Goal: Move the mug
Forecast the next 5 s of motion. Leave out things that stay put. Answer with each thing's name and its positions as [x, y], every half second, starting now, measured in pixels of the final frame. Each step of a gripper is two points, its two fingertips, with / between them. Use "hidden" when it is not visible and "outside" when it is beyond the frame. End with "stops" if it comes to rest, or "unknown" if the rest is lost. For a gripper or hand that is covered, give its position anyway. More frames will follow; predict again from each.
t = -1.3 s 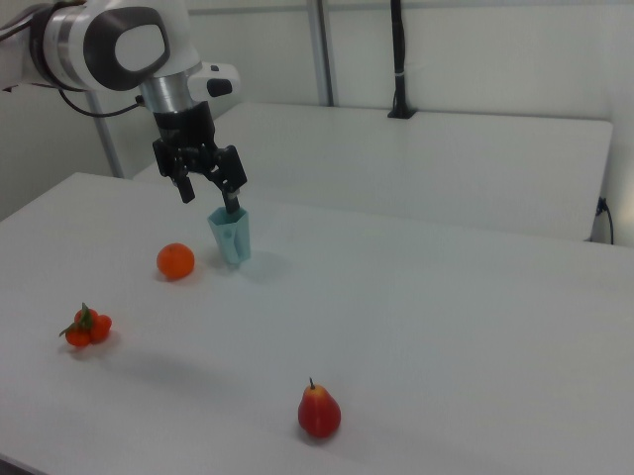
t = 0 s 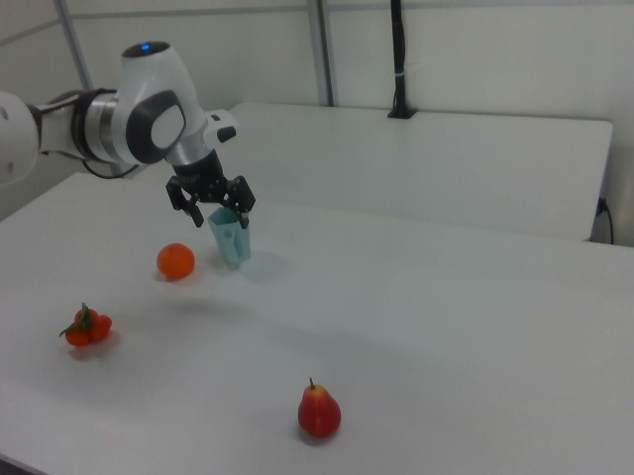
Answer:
light blue mug: [231, 237] [231, 237] [234, 234] [237, 232] [238, 220] [237, 238] [233, 274] [231, 301] stops
gripper: [244, 226]/[203, 225] [251, 241]/[212, 241] [246, 252]/[215, 252] [240, 252]/[230, 252] [239, 234]/[230, 233] [232, 260]/[223, 258] [224, 308]/[215, 304] [226, 318]/[208, 310] [230, 294]/[197, 280] [222, 211]/[185, 202] [217, 192]/[179, 184]

